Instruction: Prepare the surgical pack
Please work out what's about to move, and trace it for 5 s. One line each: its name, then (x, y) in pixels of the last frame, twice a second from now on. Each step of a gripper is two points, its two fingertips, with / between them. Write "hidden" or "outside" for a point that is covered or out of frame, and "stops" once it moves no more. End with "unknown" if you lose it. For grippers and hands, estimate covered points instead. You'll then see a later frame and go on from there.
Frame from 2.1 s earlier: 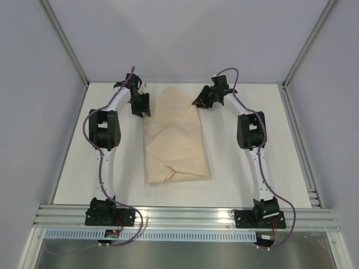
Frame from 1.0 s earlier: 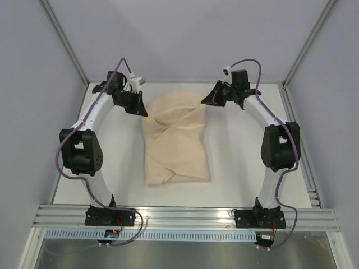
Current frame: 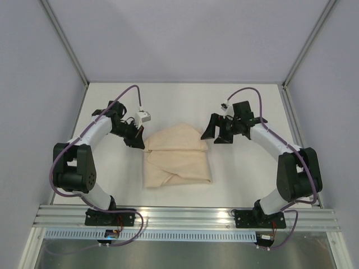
beige cloth surgical wrap: (177, 157) (177, 157) (177, 157) (177, 158) (177, 160) (177, 163) (177, 165) (177, 166) (177, 168) (174, 168) (172, 154)
robot's left gripper: (144, 148)/(144, 148) (144, 147)/(144, 147) (144, 148)/(144, 148) (141, 146)/(144, 150) (138, 147)/(142, 154) (135, 151)/(142, 156) (138, 149)/(146, 154) (145, 153)/(145, 153) (143, 156)/(143, 156) (141, 162)/(142, 163) (141, 153)/(141, 153)
robot's right gripper: (202, 139)/(214, 142) (185, 119)/(196, 121) (179, 125)/(179, 125) (180, 129)/(180, 129) (179, 178)/(179, 178) (174, 193)/(181, 185) (193, 155)/(207, 151) (207, 161)/(207, 161) (208, 161)/(208, 161) (204, 171)/(208, 172) (198, 157)/(198, 157)

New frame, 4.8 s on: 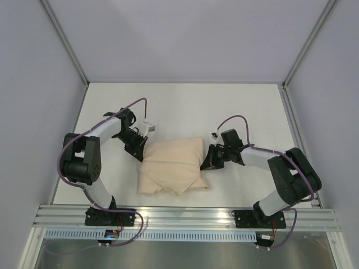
beige cloth surgical wrap: (172, 166) (172, 139) (171, 137) (171, 137) stops
robot's left gripper: (142, 160)/(142, 160) (140, 130)/(143, 133) (139, 135)/(146, 144) (147, 149)/(153, 167) (152, 145)/(158, 163) (156, 149)/(160, 166) (160, 151)/(162, 164) (162, 153)/(162, 156) (163, 155)/(163, 155) stops
robot's right gripper: (200, 168)/(200, 168) (197, 130)/(199, 130) (190, 145)/(200, 147) (178, 154)/(181, 156) (179, 157)/(179, 157) (179, 165)/(179, 165) (179, 162)/(179, 162) (178, 161)/(179, 162) (184, 158)/(189, 160) (189, 157)/(189, 157) (181, 160)/(181, 160)

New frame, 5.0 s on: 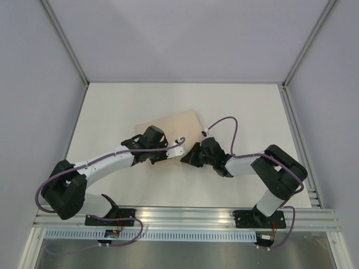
robot's left gripper: (164, 155)/(164, 155) (165, 153)/(165, 153) (164, 153)/(164, 153) (164, 151)/(164, 151) (163, 150)/(163, 150) (162, 154)/(162, 154) (162, 156)/(162, 156) (162, 156)/(162, 156) (160, 153)/(160, 163) (167, 145)/(168, 158) (167, 151)/(168, 156)
robot's right gripper: (181, 160)/(181, 160) (171, 156)/(171, 156) (169, 151)/(169, 151) (168, 146)/(168, 146) (167, 141)/(167, 141) (177, 140)/(177, 140) (183, 142)/(183, 142) (185, 131)/(185, 131) (182, 144)/(182, 144) (184, 145)/(184, 145) (190, 147)/(193, 148)

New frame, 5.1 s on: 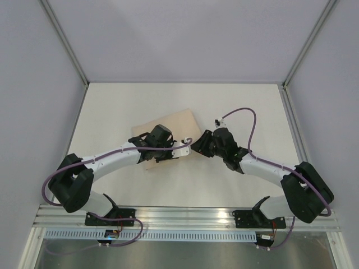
robot's left gripper: (167, 151)/(168, 156) (167, 152)/(168, 157) (167, 153)/(167, 155) (165, 153)/(165, 155) (164, 152)/(164, 154) (160, 156)/(160, 164) (159, 152)/(160, 166) (141, 144)/(146, 157) (124, 147)/(133, 158) (121, 149)/(131, 159) (121, 150)/(131, 160)
robot's right gripper: (190, 147)/(194, 148) (189, 147)/(193, 149) (187, 142)/(193, 146) (190, 147)/(190, 147) (190, 151)/(190, 151) (193, 154)/(199, 158) (182, 136)/(182, 136) (171, 162)/(171, 162) (168, 144)/(177, 142) (194, 131)/(208, 132) (193, 146)/(199, 147)

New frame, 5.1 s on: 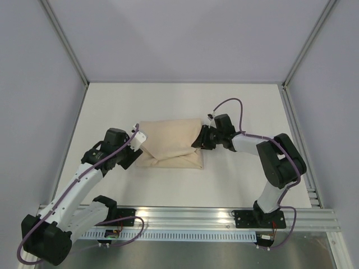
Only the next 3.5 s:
beige cloth surgical wrap: (171, 143) (157, 143) (158, 141) (150, 135) (130, 128) (124, 122) stops
robot's right gripper: (192, 146)/(195, 147) (177, 143)/(179, 144) (188, 133)/(189, 134) (172, 134)/(173, 135) (153, 126)/(154, 127) (148, 119)/(148, 120) (149, 116)/(158, 124) (165, 112)/(179, 118)

